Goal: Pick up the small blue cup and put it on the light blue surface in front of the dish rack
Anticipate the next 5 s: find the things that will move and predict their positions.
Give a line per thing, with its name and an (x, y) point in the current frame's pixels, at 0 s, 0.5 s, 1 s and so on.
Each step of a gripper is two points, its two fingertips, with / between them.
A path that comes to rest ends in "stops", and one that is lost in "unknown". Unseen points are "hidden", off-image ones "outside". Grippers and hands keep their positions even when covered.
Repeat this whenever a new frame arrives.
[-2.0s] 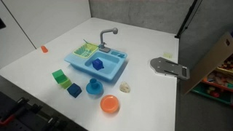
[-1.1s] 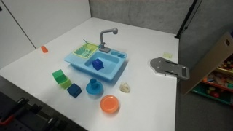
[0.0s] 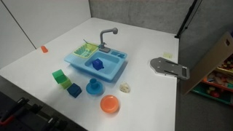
gripper: outside (76, 7)/(56, 0) (82, 12)/(64, 5) (83, 17)/(65, 10) (89, 39)/(74, 33) (92, 57)/(78, 50) (98, 64)/(86, 57) (97, 70)/(86, 64) (98, 73)/(87, 66) (98, 77)/(88, 70) (100, 81)/(90, 74)

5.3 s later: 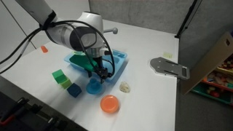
small blue cup: (94, 83) (94, 83) (94, 83) (93, 83) (92, 81) (90, 72) (87, 66) (87, 65) (86, 59) (83, 53) (82, 48)
gripper: (102, 83)/(91, 77) (101, 83)/(90, 78) (99, 84)/(87, 79) (97, 86)/(91, 83) (96, 83)/(91, 81) (93, 75)/(88, 73) (91, 69)/(86, 67) (91, 69)/(86, 67) (91, 62)/(85, 60) (87, 52)/(81, 51) (84, 44)/(78, 44)

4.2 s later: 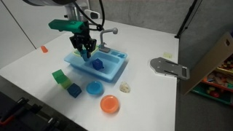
small blue cup: (84, 55) (83, 51) (81, 47) (80, 46) (79, 48) (79, 50) (79, 50) (79, 49) (77, 53) (76, 55) (76, 56)
gripper: (89, 58)/(83, 57) (86, 48)/(80, 47) (84, 45)/(78, 44) (83, 50)/(77, 49) (80, 54)/(75, 54) (82, 52)/(77, 52) (83, 50)/(78, 50) (83, 50)/(77, 50) (81, 54)/(75, 54) (79, 56)/(74, 56) (83, 56)/(71, 55)

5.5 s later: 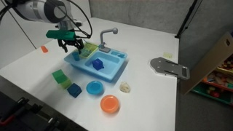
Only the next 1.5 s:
gripper: (80, 54)/(67, 52) (77, 54)/(65, 51) (76, 56)/(63, 51) (69, 55)/(55, 48)

